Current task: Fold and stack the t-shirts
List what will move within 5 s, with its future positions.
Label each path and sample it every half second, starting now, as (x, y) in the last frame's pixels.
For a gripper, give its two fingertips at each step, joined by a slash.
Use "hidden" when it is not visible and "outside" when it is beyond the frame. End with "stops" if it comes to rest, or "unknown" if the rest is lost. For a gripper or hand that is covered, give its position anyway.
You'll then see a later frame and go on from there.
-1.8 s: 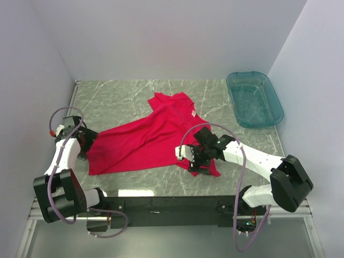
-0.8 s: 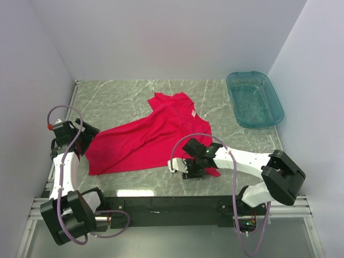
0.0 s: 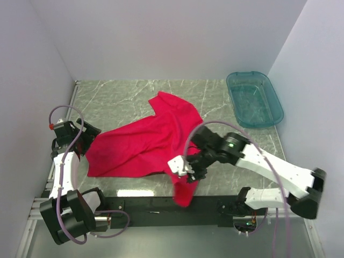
red t-shirt: (153, 143) (154, 149) (154, 149) (154, 149) (165, 150) (174, 151) (175, 151) (170, 150) (159, 148) (152, 146) (152, 148)
robot's left gripper: (90, 145)/(99, 130) (92, 147)/(101, 133) (86, 154)/(96, 139) (86, 151)/(96, 135) (87, 150)/(96, 134) (93, 152)/(103, 138) (95, 149)/(100, 144) (97, 137)/(97, 137) (89, 92)/(93, 88) (68, 112)/(80, 97) (75, 133)/(88, 119)
robot's right gripper: (187, 182)/(181, 172) (197, 151)/(201, 141) (200, 142)/(208, 139) (203, 157)/(209, 154) (219, 156)/(219, 156) (226, 157)/(236, 148) (196, 157)/(201, 144) (196, 156)/(202, 143) (197, 155)/(203, 142) (163, 179)/(161, 162) (156, 179)/(156, 175)

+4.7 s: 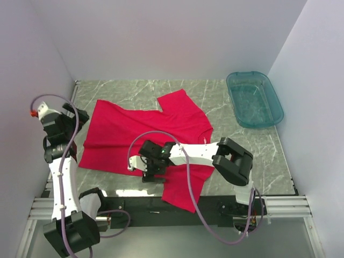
red t-shirt: (152, 146) (152, 149) (152, 152) stops
robot's left gripper: (72, 125)/(84, 112) (77, 133)/(89, 120) (89, 138)/(99, 125) (86, 131)/(96, 119) (86, 130)/(96, 119) (86, 130)/(97, 118) (87, 129)/(98, 118) (88, 129)/(98, 118) stops
robot's right gripper: (158, 181)/(156, 165) (162, 192)/(162, 190) (175, 136)/(183, 123) (186, 100)/(197, 99) (188, 108)/(195, 108) (196, 112)/(196, 112) (203, 119)/(203, 119) (202, 116)/(210, 115) (199, 99)/(208, 99) (200, 94)/(209, 94) (199, 104)/(206, 101)

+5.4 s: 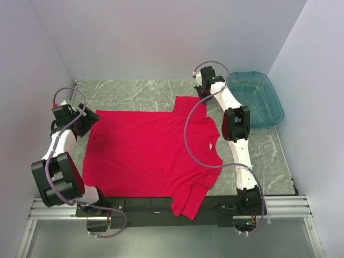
robot's left gripper: (90, 128)/(100, 117) (91, 128)/(101, 117) (92, 128)/(102, 117) (92, 128)/(102, 117) (92, 128)/(102, 117) (92, 128)/(102, 117) (88, 124)/(95, 115) (90, 113)/(95, 109) (95, 111)/(99, 109) (96, 111)/(99, 110) (99, 111)/(99, 111)
robot's right gripper: (203, 103)/(203, 103) (203, 109)/(203, 109) (204, 115)/(208, 114) (206, 105)/(211, 105) (207, 111)/(211, 111) (208, 111)/(208, 111) (206, 100)/(206, 100) (204, 99)/(204, 99) stops

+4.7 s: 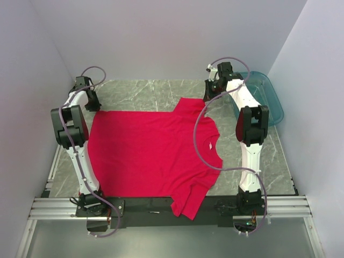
red t-shirt: (153, 153) (155, 146) (157, 138) (159, 125) (164, 90) (170, 132) (160, 151) (157, 148) (157, 148) (157, 149) (156, 150)
robot's left gripper: (98, 111)/(99, 110) (100, 111)/(100, 111) (91, 98)/(91, 98) (78, 79)/(78, 79) (16, 52)/(16, 52) (39, 60)/(39, 60) (89, 102)/(89, 102) (98, 99)/(98, 99) (99, 97)/(99, 97) (98, 105)/(98, 105) (96, 105)/(96, 105)
robot's right gripper: (204, 101)/(204, 101) (204, 101)/(204, 101) (204, 94)/(204, 94) (220, 53)/(220, 53) (307, 36)/(307, 36) (293, 32)/(293, 32) (218, 82)/(218, 82) (209, 79)/(209, 79) (210, 88)/(210, 88) (210, 94)/(210, 94) (211, 98)/(211, 98)

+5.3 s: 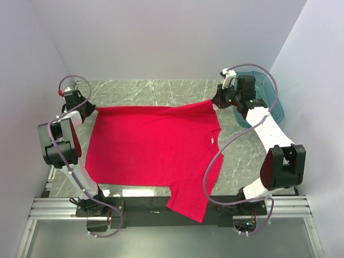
robot's left gripper: (95, 106)/(95, 106) (93, 109)/(93, 109) (93, 110)/(93, 110) (93, 112)/(93, 112) (93, 113)/(93, 113) (79, 117)/(84, 109) (83, 123)/(88, 115) (86, 124)/(91, 116) (87, 122)/(92, 115) (93, 126)/(99, 120) (94, 126)/(101, 121)
robot's right gripper: (212, 101)/(212, 101) (212, 105)/(212, 105) (213, 109)/(213, 109) (213, 113)/(213, 113) (213, 114)/(213, 114) (213, 115)/(213, 115) (213, 121)/(213, 121) (211, 130)/(211, 130) (205, 131)/(211, 125) (192, 136)/(198, 133) (192, 131)/(196, 128)

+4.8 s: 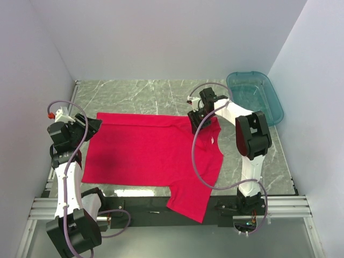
robot's left gripper: (94, 126)/(101, 120) (94, 126)/(101, 121) (94, 126)/(101, 121) (95, 128)/(101, 122) (94, 141)/(99, 133) (96, 162)/(100, 154) (95, 164)/(99, 155) (95, 164)/(100, 156) (96, 164)/(100, 156) (95, 164)/(96, 157) (87, 179)/(89, 165)
robot's right gripper: (193, 133)/(198, 130) (192, 131)/(196, 129) (193, 131)/(193, 131) (179, 156)/(182, 149) (193, 166)/(191, 154) (199, 205)/(192, 198) (203, 222)/(196, 218) (201, 221)/(196, 219) (196, 214)/(196, 214) (193, 195)/(193, 195) (196, 185)/(196, 185)

